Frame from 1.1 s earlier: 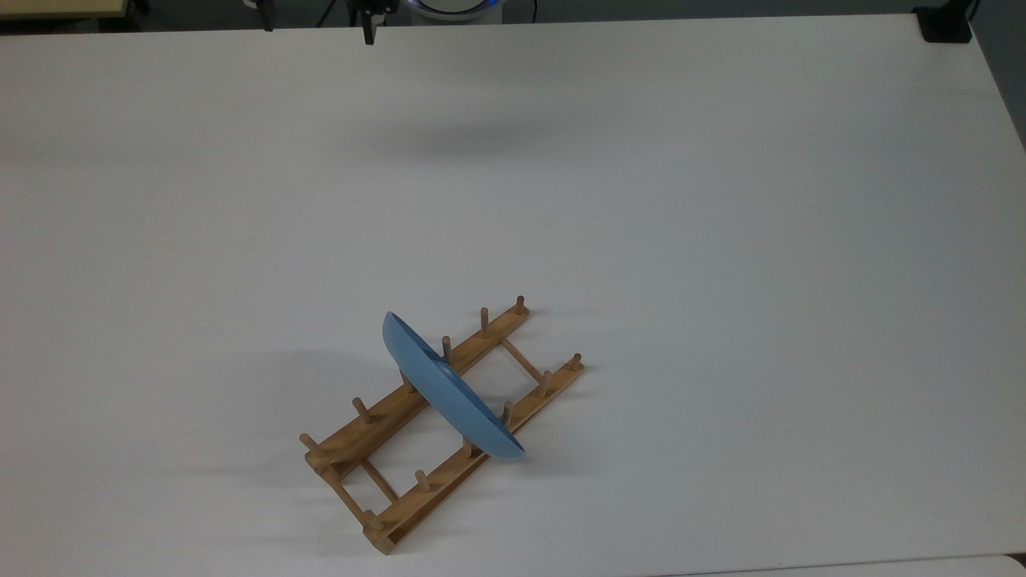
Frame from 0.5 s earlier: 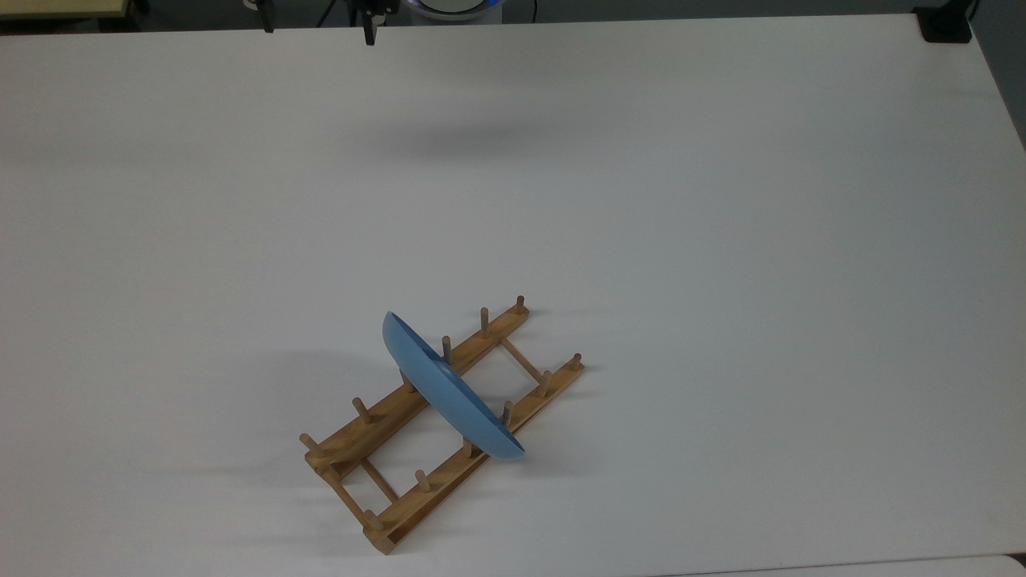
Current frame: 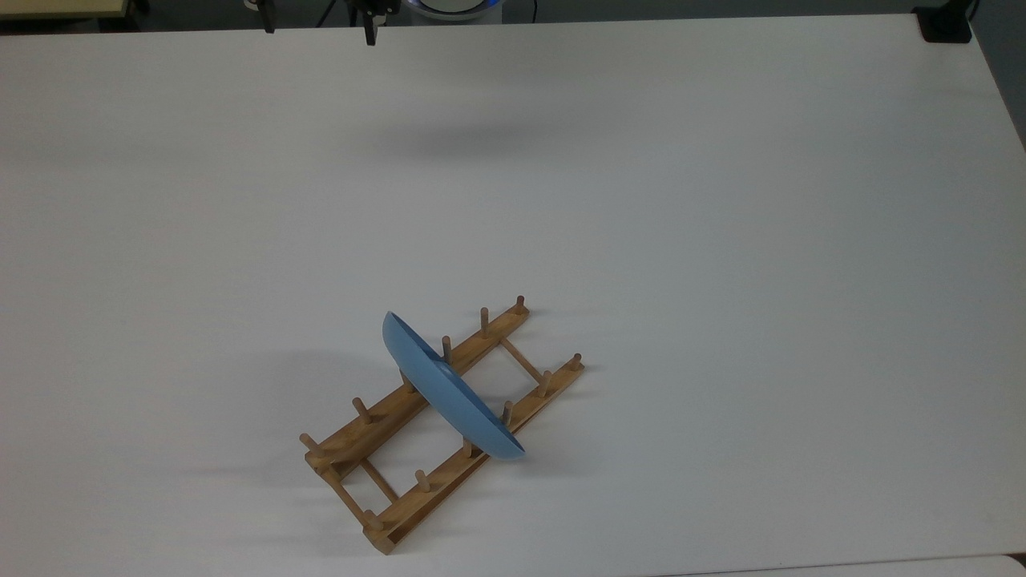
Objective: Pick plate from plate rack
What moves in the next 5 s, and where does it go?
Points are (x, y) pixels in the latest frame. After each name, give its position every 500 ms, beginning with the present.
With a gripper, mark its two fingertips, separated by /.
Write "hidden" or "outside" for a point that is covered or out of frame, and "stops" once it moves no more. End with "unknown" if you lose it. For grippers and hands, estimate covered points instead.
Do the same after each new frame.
blue plate: (452, 386) (452, 386) (452, 386) (452, 386) (452, 386) (452, 386) (453, 384) (453, 376) (441, 360) (436, 324) (456, 291)
gripper: (276, 29)/(368, 40) (276, 51)/(370, 62) (259, 127)/(357, 138) (263, 206)/(363, 216) (345, 285)/(429, 294) (362, 311)/(396, 315) (369, 321)/(395, 323) (377, 322)/(382, 323) (352, 311)/(358, 312) (310, 270)/(316, 271) (351, 247)/(355, 248)

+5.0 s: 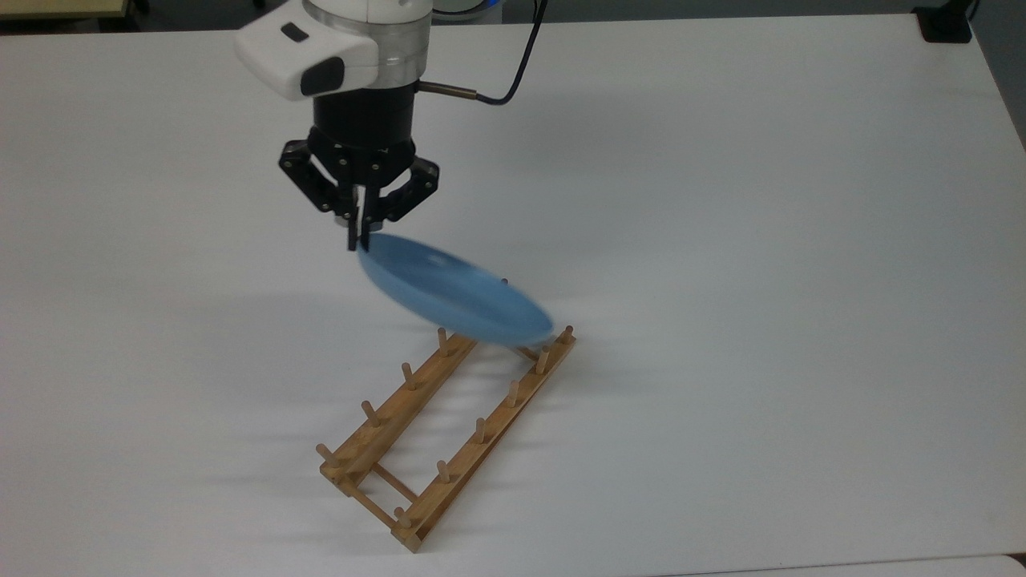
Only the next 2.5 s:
blue plate: (457, 290) (503, 170) (532, 138) (530, 154) stops
gripper: (353, 246)/(358, 246) (411, 168)/(415, 167) (466, 165)/(469, 163) (471, 185)/(474, 183) (453, 202)/(487, 181) (418, 159)/(492, 141)

